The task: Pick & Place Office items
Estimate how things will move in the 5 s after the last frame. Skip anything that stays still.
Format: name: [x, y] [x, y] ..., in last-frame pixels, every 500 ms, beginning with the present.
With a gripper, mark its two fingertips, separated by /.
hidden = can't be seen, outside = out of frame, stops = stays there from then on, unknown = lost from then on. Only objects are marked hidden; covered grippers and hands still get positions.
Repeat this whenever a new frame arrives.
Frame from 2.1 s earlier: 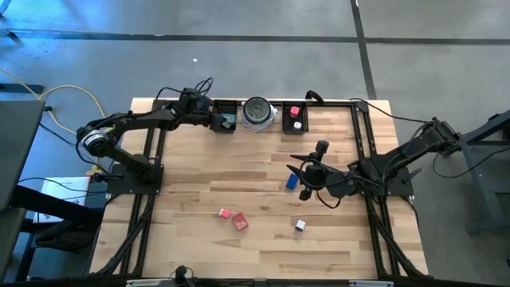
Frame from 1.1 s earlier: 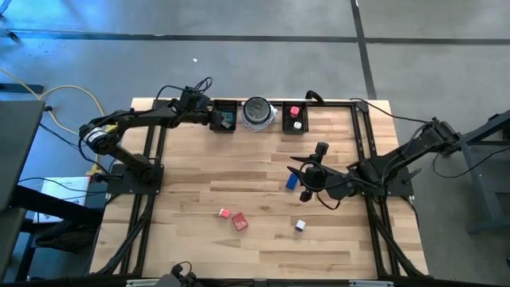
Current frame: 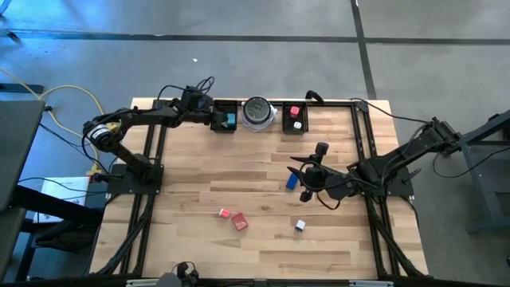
robot's left gripper: [222, 117]/[227, 119] [216, 106]/[219, 111] [204, 138]/[206, 146] [209, 164]/[210, 174] [212, 175]/[213, 186] [217, 175]/[218, 185] stops
robot's right gripper: [288, 166]/[290, 159] [292, 166]/[294, 158] [306, 162]/[309, 154] [309, 170]/[312, 163] [299, 177]/[300, 170] [295, 182]/[295, 175] [289, 187]/[289, 180] [290, 190]/[290, 181] [298, 207]/[296, 196] [299, 225]/[295, 214] [303, 226]/[298, 216]

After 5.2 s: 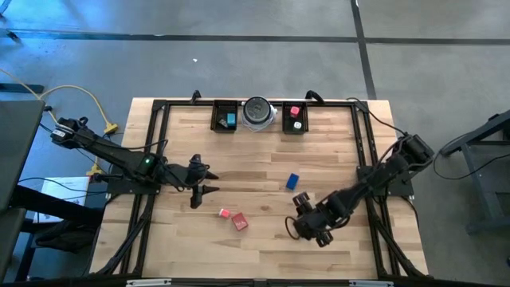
white and navy stamp: hidden hidden hidden hidden hidden hidden hidden hidden [265, 198] [252, 181] [247, 178]
robot's left gripper: [219, 179]/[219, 188] [219, 179]/[220, 188] [219, 180]/[220, 190] [220, 182]/[220, 191] [226, 191]/[225, 201] [226, 193]/[224, 203] [226, 193]/[224, 203] [227, 192]/[225, 202] [233, 180]/[232, 190] [241, 174]/[240, 181] [242, 176]/[240, 183]
robot's right gripper: [304, 228]/[299, 218] [303, 233]/[297, 223] [305, 233]/[299, 224] [303, 231]/[296, 222] [302, 231]/[295, 223] [302, 230]/[296, 223] [296, 227]/[293, 222] [287, 218]/[284, 213] [266, 199]/[265, 193] [253, 183]/[253, 177] [248, 181]/[248, 174]

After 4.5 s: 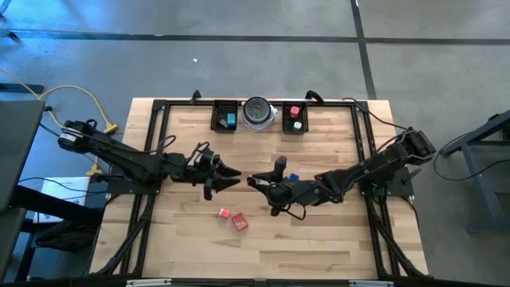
white and navy stamp: [252, 181] [247, 178] [245, 178] [243, 179] [242, 180] [242, 180] [244, 175] stops
robot's right gripper: [253, 183]/[253, 177] [248, 181]/[248, 174] [245, 180]/[246, 173] [243, 183]/[243, 176] [241, 183]/[241, 176] [241, 183]/[241, 175] [240, 185]/[242, 172] [244, 185]/[246, 173] [245, 184]/[246, 172] stops

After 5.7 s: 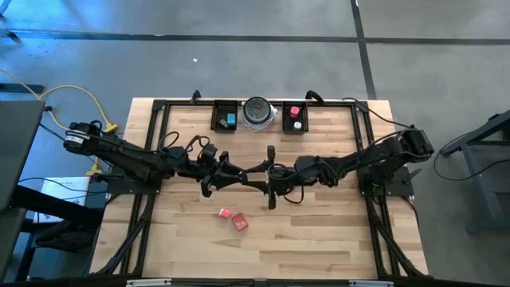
white and navy stamp: [243, 177] [243, 176] [255, 167] [273, 161] [292, 155] [307, 156] [300, 143] [297, 133] [298, 126] [295, 120] [291, 119]
robot's left gripper: [246, 172]/[243, 178] [246, 170]/[242, 179] [242, 171]/[237, 183] [242, 169]/[241, 182] [233, 171]/[234, 185] [233, 174]/[234, 188] stops
robot's right gripper: [242, 181]/[242, 173] [243, 178]/[243, 171] [254, 171]/[254, 164] [267, 165]/[267, 158] [289, 159]/[290, 152] [307, 162]/[308, 155] [297, 149]/[298, 142] [291, 132]/[293, 127] [293, 127]/[296, 123] [294, 122]/[297, 118] [287, 122]/[290, 119]

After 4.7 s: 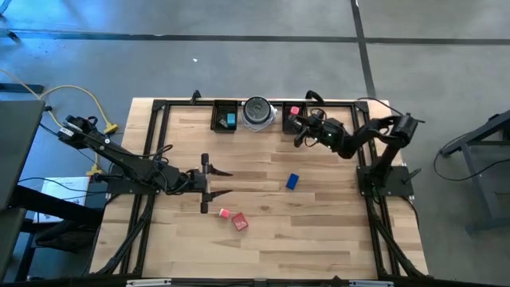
robot's left gripper: [233, 176]/[233, 190] [233, 176]/[233, 190] [233, 176]/[233, 190] [233, 176]/[233, 190] [230, 168]/[232, 182] [215, 164]/[217, 177] [206, 170]/[206, 183] [209, 184]/[207, 196] [212, 186]/[211, 198] [217, 192]/[215, 204] [220, 188]/[218, 201]
robot's right gripper: [290, 121]/[293, 117] [286, 122]/[290, 119] [285, 124]/[292, 117] [282, 124]/[288, 115] [288, 128]/[292, 116] [314, 154]/[316, 141] [307, 177]/[308, 164] [297, 186]/[297, 173] [292, 188]/[292, 174] stops

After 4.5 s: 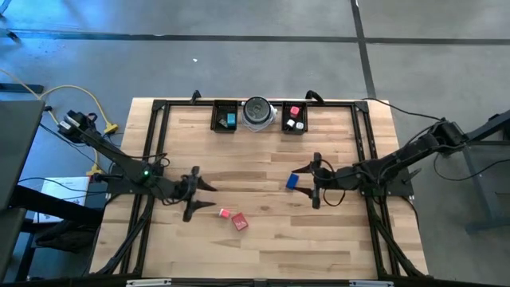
robot's left gripper: [217, 192]/[215, 204] [220, 188]/[218, 201] [219, 179]/[216, 191] [214, 182]/[211, 194] [210, 199]/[205, 210] [219, 204]/[213, 215] [221, 207]/[216, 218] [223, 208]/[217, 219] [223, 211]/[218, 221] [226, 211]/[222, 221] [227, 216]/[222, 226]

